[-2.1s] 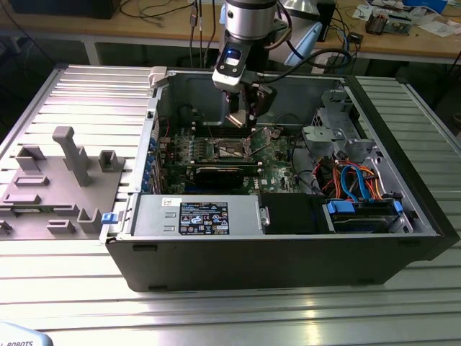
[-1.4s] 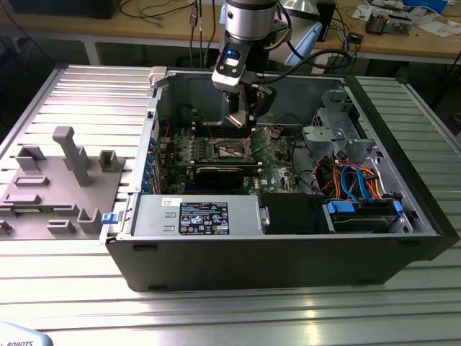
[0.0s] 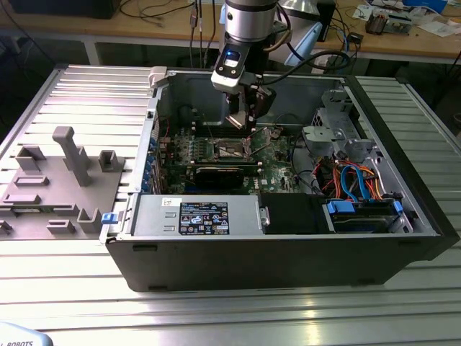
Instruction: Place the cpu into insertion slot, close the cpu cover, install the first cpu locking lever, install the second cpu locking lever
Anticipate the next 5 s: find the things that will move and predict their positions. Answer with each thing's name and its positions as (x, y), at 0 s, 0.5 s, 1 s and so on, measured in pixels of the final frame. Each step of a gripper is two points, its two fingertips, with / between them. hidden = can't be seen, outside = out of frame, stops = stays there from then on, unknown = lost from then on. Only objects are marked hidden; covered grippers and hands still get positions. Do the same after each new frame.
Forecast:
silver CPU chip: (238, 120) (238, 121) (238, 122) (238, 123) (238, 124) (238, 126) (238, 127) stops
gripper: (248, 127)/(235, 116) (248, 127)/(235, 116) (248, 128)/(235, 117) (248, 128)/(235, 117) (247, 131)/(235, 120) (247, 132)/(235, 121) (247, 134)/(234, 123) stops

